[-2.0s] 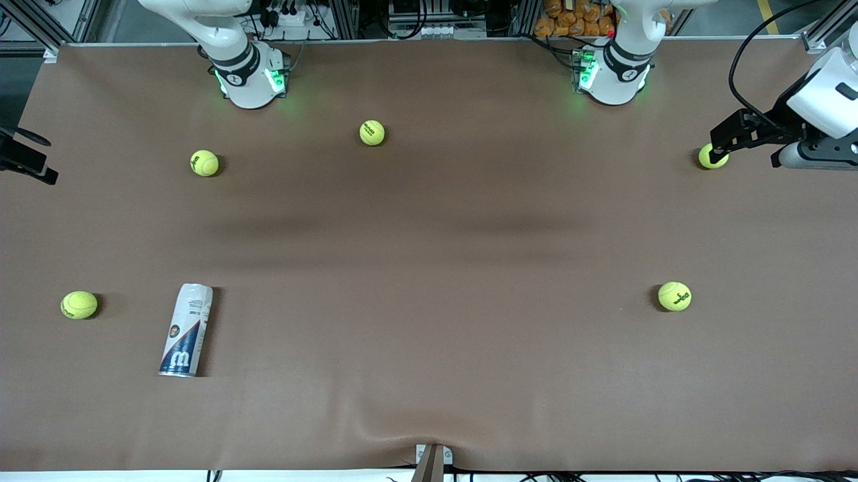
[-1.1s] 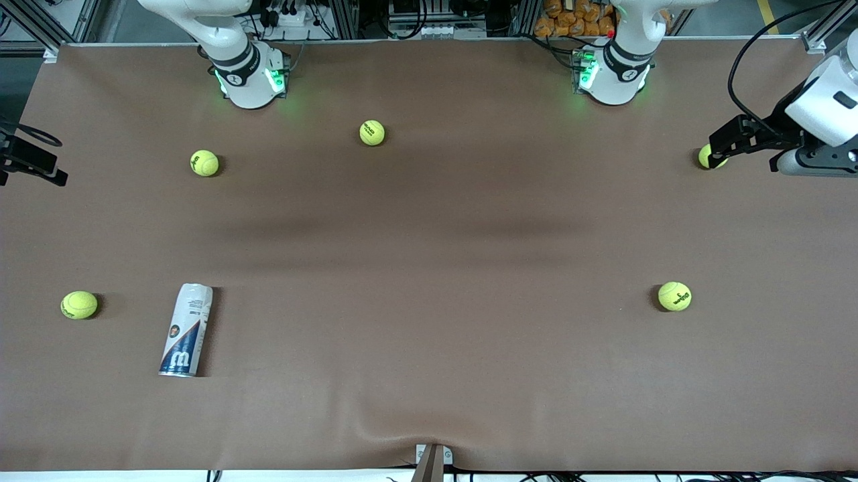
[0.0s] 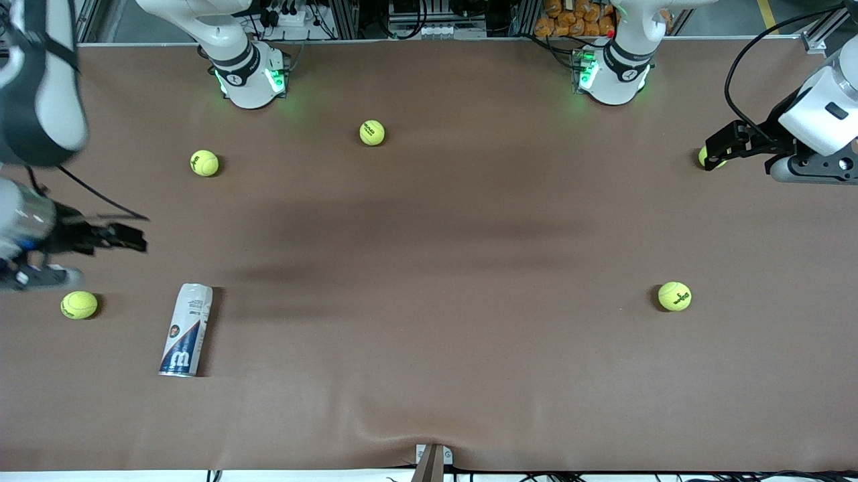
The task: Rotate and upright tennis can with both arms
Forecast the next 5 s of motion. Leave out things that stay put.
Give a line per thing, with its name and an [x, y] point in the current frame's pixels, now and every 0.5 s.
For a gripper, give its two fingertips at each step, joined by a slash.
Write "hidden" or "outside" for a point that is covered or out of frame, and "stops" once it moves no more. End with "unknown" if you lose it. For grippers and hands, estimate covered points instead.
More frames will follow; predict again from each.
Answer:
white and blue tennis can: [186, 329] [186, 329] [186, 329] [186, 329] [187, 330] [193, 333] [230, 335] [310, 319] [383, 287] [420, 264] [409, 275]
robot's left gripper: [708, 167]/[764, 169] [707, 167]/[762, 170] [704, 171]/[759, 174] [704, 172]/[758, 174] [707, 173]/[761, 175] [709, 174]/[764, 175] [711, 175]/[766, 177] [711, 178]/[765, 180] [706, 185]/[759, 187] [701, 192]/[752, 193] [699, 194]/[750, 196]
robot's right gripper: [94, 250]/[143, 246] [150, 289]/[193, 284] [176, 308]/[216, 301] [168, 328]/[207, 322] [167, 335]/[205, 329] [177, 337]/[204, 332] [210, 347]/[232, 338] [305, 329]/[325, 315] [386, 280]/[408, 273] [407, 266]/[429, 259] [401, 278]/[418, 262]

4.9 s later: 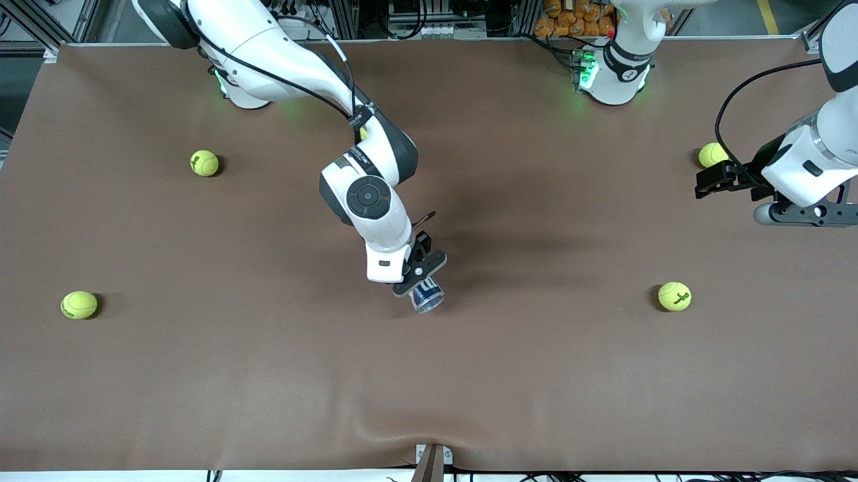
white and blue tennis can: [409, 274] [409, 276] [408, 285] [411, 295] stops
robot's left gripper: [699, 194]/[750, 196] [699, 195]/[750, 196] [697, 197]/[748, 199] [689, 206]/[738, 208] [657, 218]/[700, 221] [610, 238]/[642, 238] [565, 264]/[587, 255] [531, 284]/[548, 270] [502, 302]/[514, 283] [480, 310]/[488, 295] [461, 302]/[468, 293]
robot's right gripper: [400, 277]/[419, 263] [406, 283]/[416, 263] [412, 300]/[411, 277] [412, 307]/[409, 278] [414, 308]/[410, 276] [413, 309]/[410, 277] [413, 310]/[409, 278] [413, 313]/[410, 280] [386, 317]/[389, 279] [258, 327]/[282, 284] [118, 311]/[159, 271]

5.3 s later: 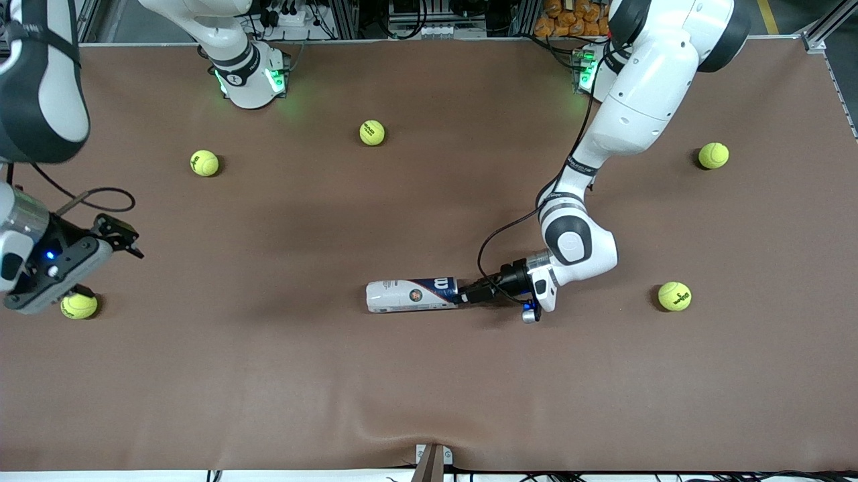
white and blue tennis can: [412, 295] [408, 294] [414, 303] [417, 304] [419, 301] [421, 298] [423, 295] [416, 272] [412, 262] stops
robot's left gripper: [453, 301]/[459, 293] [441, 297]/[442, 296] [440, 310]/[440, 309] [436, 300]/[437, 300] [436, 300]/[437, 300] [436, 298]/[437, 298] [436, 298]/[438, 298] [416, 269]/[418, 269] [408, 258]/[410, 258] [400, 246]/[402, 246] [396, 244]/[403, 245]
robot's right gripper: [92, 290]/[138, 255] [83, 252]/[137, 228] [65, 208]/[122, 197] [34, 163]/[91, 164] [30, 149]/[86, 153] [17, 152]/[73, 158] stops

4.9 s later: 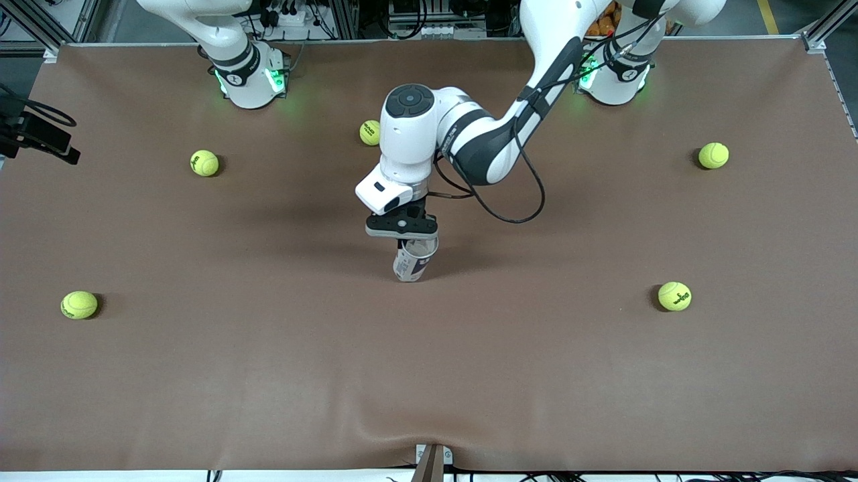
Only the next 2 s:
robot's left gripper: [399, 244]/[401, 244] [384, 242]/[414, 245] [392, 245]/[439, 247] [506, 262]/[558, 251] [651, 240]/[706, 226]

